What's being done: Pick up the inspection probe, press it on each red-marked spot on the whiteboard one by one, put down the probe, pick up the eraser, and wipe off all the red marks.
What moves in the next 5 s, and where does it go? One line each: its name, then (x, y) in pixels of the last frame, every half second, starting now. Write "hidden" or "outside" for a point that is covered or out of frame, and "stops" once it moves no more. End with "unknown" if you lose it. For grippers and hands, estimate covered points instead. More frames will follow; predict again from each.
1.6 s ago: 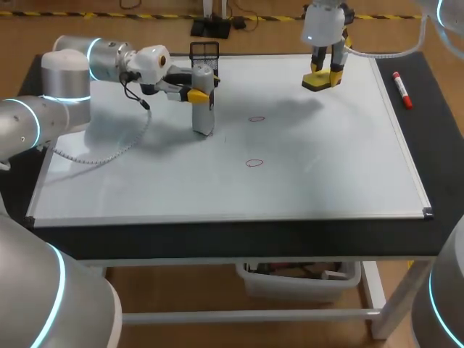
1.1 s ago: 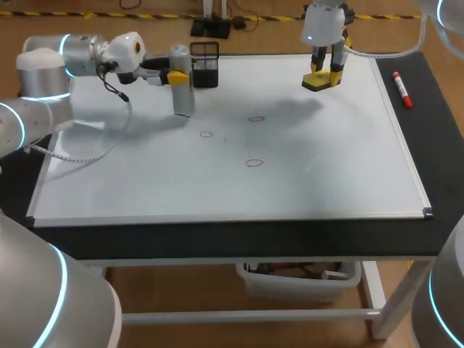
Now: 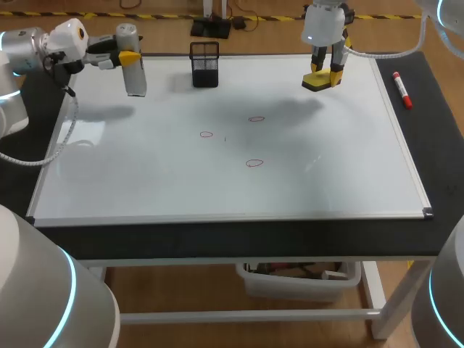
yellow whiteboard eraser: (321, 80) (319, 81) (316, 82) (295, 86) (262, 90) (233, 100) (215, 116) (205, 125) (200, 129) (196, 134) (200, 134)
robot's right gripper: (326, 79) (326, 79) (324, 80) (303, 84) (266, 87) (233, 98) (214, 116) (206, 126) (197, 129) (197, 133) (202, 133)

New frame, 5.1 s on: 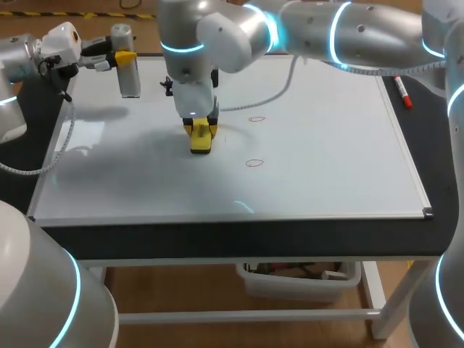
yellow whiteboard eraser: (201, 134) (209, 134) (212, 135) (206, 137) (200, 139) (197, 139) (203, 138) (212, 135) (220, 133) (230, 122) (251, 110)
robot's right gripper: (204, 133) (215, 133) (218, 132) (219, 118) (201, 125) (197, 138) (205, 136) (216, 135) (224, 134) (232, 118) (251, 106)

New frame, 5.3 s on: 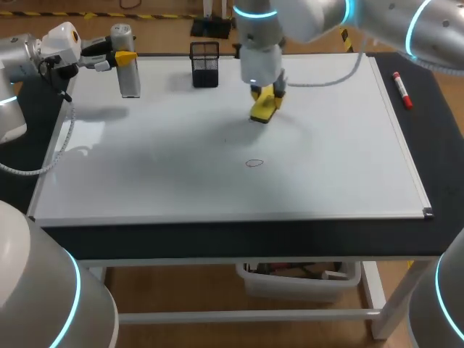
grey inspection probe: (125, 61) (125, 61) (125, 61) (127, 62) (132, 65) (138, 69) (160, 75) (192, 83) (220, 82) (238, 84) (249, 87)
yellow whiteboard eraser: (266, 105) (295, 103) (322, 106) (344, 108) stops
robot's left gripper: (130, 45) (130, 45) (130, 45) (130, 45) (130, 45) (138, 52) (162, 62) (198, 68) (226, 68) (245, 70) (257, 73)
robot's right gripper: (270, 102) (299, 101) (334, 103) (349, 106) stops

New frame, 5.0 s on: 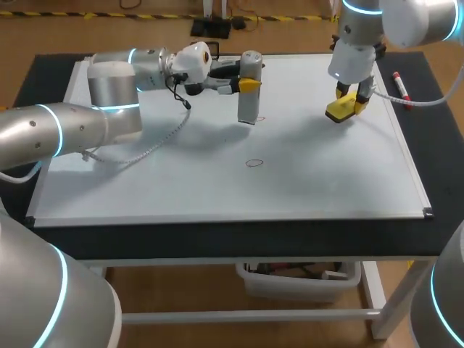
grey inspection probe: (249, 87) (254, 86) (260, 86) (261, 87) (260, 87) (259, 87) (258, 86) (247, 83) (221, 79) (196, 74) (172, 72)
robot's left gripper: (257, 73) (261, 70) (267, 71) (268, 72) (268, 74) (266, 74) (266, 74) (261, 68) (237, 59) (205, 58) (174, 56)

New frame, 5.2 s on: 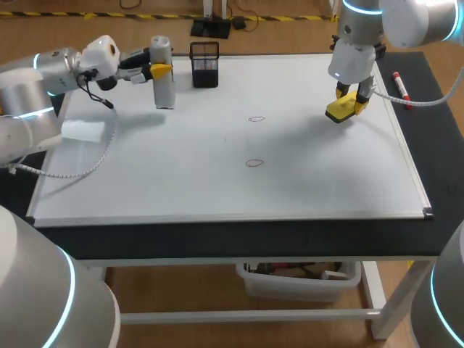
yellow whiteboard eraser: (346, 107) (346, 107) (333, 104) (297, 97) (267, 104) (255, 109) (246, 112) (245, 114) (247, 115) (255, 116) (265, 117)
robot's right gripper: (351, 106) (351, 106) (337, 103) (301, 94) (269, 102) (255, 106) (247, 110) (246, 112) (246, 114) (257, 115) (267, 117)

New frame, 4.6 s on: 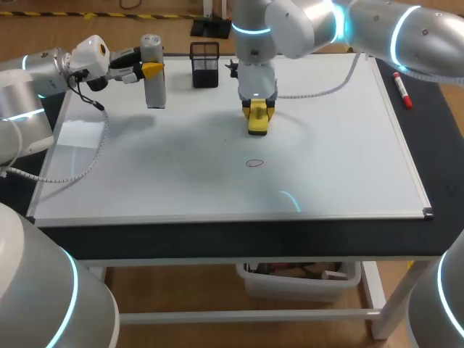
yellow whiteboard eraser: (258, 116) (267, 117) (259, 111) (251, 113) (247, 117) (257, 120) (266, 122) (275, 122) (277, 113) (272, 108) (257, 111)
robot's right gripper: (260, 115) (268, 117) (262, 107) (247, 111) (245, 116) (253, 119) (269, 122) (276, 122) (283, 106) (275, 103) (256, 109)

